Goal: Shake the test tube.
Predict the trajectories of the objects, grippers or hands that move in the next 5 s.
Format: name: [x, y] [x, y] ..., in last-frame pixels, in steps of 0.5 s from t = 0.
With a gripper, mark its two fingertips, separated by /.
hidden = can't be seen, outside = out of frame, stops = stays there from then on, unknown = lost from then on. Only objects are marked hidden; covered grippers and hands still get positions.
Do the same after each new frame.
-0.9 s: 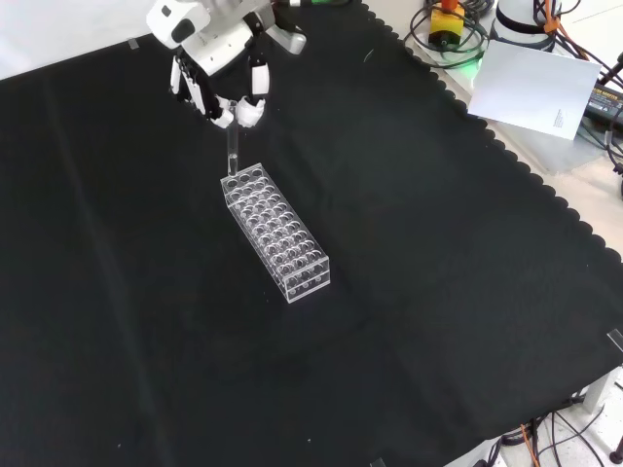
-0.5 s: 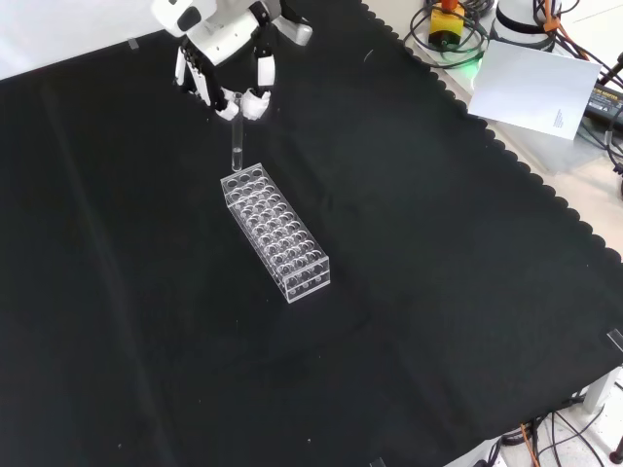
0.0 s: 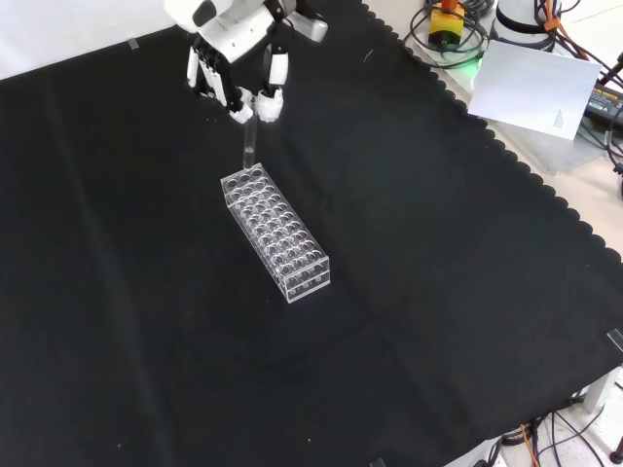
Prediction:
clear test tube: [250, 134] [268, 148] [253, 123] [239, 99] [232, 91] [242, 123] [258, 148] [254, 143] [235, 108] [223, 85] [225, 99]
robot gripper: [245, 117]/[261, 114] [263, 131]/[277, 127] [248, 107]/[262, 104] [233, 83]/[248, 81] [226, 76]/[241, 73] [237, 107]/[251, 103] [253, 132]/[267, 127] [249, 127]/[264, 123] [228, 92]/[243, 89] [216, 69]/[231, 67] [218, 83]/[233, 81]

